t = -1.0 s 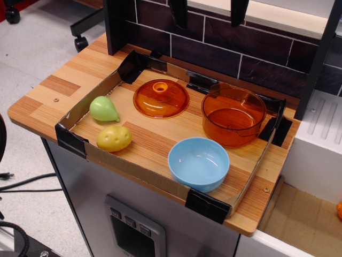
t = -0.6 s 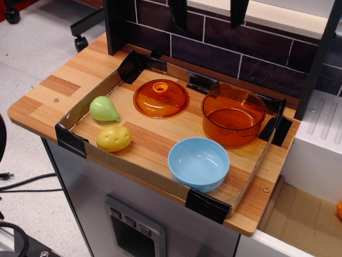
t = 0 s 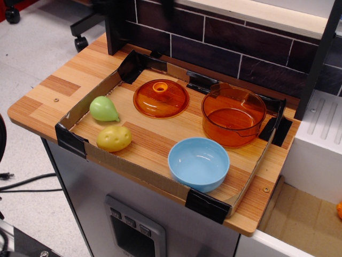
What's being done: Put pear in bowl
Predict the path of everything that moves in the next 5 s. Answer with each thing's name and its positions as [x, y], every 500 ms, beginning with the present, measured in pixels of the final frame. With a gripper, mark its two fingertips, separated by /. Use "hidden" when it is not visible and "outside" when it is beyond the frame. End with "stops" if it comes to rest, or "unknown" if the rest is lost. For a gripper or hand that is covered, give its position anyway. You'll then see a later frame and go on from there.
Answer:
green toy pear: [104, 109] [104, 109] [104, 109] [104, 109] [104, 109] [103, 103] [103, 67] [137, 88] [172, 109] [188, 146] [196, 167]
black robot gripper: [119, 32]/[169, 19] [99, 59]/[142, 42] [80, 87]/[114, 65] [79, 109]/[112, 90] [87, 117]/[120, 99] [91, 115]/[119, 102] [91, 80]/[118, 65] [122, 100]/[154, 89] [154, 121]/[191, 113] [164, 141]/[206, 133] [167, 140]/[215, 131]

